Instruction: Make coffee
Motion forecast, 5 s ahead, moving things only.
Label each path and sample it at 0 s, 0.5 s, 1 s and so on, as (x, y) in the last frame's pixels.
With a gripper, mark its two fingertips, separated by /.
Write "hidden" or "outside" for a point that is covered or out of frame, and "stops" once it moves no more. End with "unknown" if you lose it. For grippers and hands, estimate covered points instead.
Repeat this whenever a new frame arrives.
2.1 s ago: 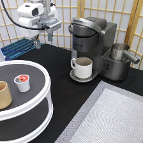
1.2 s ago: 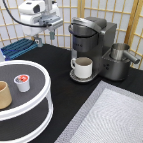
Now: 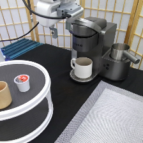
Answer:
coffee maker lid with silver handle: (88, 27) (88, 27) (88, 24) (89, 21) (89, 19) (89, 17) (89, 16) (90, 16) stops
robot gripper: (56, 38)/(68, 30) (58, 38)/(71, 30) (63, 30)/(76, 22) (69, 21)/(82, 14) (73, 14)/(86, 9) (76, 7)/(89, 4) outside outside outside (66, 8)/(79, 5) (59, 23)/(74, 17)

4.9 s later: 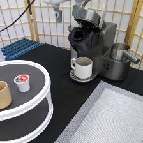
robot gripper: (60, 22)/(75, 16) (50, 30)/(68, 20) (38, 40)/(59, 29) (25, 52)/(51, 41) (18, 54)/(46, 51) (18, 52)/(44, 57) (15, 53)/(40, 60) (16, 58)/(39, 62) (14, 60)/(35, 63) (11, 69)/(32, 75) (13, 78)/(33, 84)

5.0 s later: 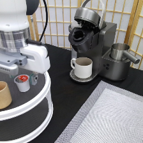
white coffee pod with red top: (22, 83) (22, 83) (24, 79) (28, 71) (43, 51) (55, 35) (66, 22) (73, 20) (75, 22) (76, 26) (76, 31)
robot gripper: (13, 78)/(33, 84) (14, 80)/(30, 86) (17, 77)/(30, 82) (21, 70)/(35, 74) (35, 50)/(49, 53) (47, 35)/(61, 37) (58, 23)/(71, 23) (65, 20)/(78, 20) (68, 22)/(80, 23) (69, 27)/(80, 28) (69, 31)/(81, 34)

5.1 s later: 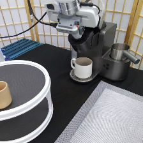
white coffee pod with red top: (76, 32) (78, 33) (80, 33) (81, 33) (81, 33) (81, 33) (81, 33) (81, 33) (82, 34) (83, 35) (83, 35)
coffee maker lid with silver handle: (90, 15) (90, 16) (89, 17) (89, 17) (89, 17) (89, 17) (89, 17) (89, 17) (89, 19) (88, 23) (88, 24)
robot gripper: (69, 32)/(81, 35) (71, 33)/(82, 36) (73, 32)/(85, 35) (70, 31)/(87, 36) (67, 30)/(84, 37) (63, 29)/(80, 38) (71, 7)/(88, 13) (75, 8)/(90, 15) (76, 13)/(90, 20) (73, 20)/(88, 27) (71, 22)/(86, 30)

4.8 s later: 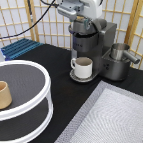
coffee maker lid with silver handle: (88, 23) (88, 24) (88, 23) (88, 23) (88, 25) (88, 26) (88, 27) stops
robot gripper: (71, 22)/(86, 29) outside outside (75, 1)/(93, 2) (73, 10)/(92, 12) (72, 19)/(90, 22) (70, 31)/(88, 36) (68, 45)/(85, 52) (65, 46)/(82, 53) (63, 35)/(84, 41) (64, 22)/(86, 23)

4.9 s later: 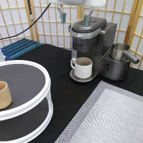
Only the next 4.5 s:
robot gripper: (63, 23)/(86, 25) (67, 16)/(89, 13) (69, 15)/(89, 9) (71, 20)/(87, 13) (72, 24)/(86, 16) (72, 27)/(84, 20) (72, 29)/(83, 22) (72, 31)/(83, 24) (66, 29)/(80, 22) (61, 27)/(76, 20)

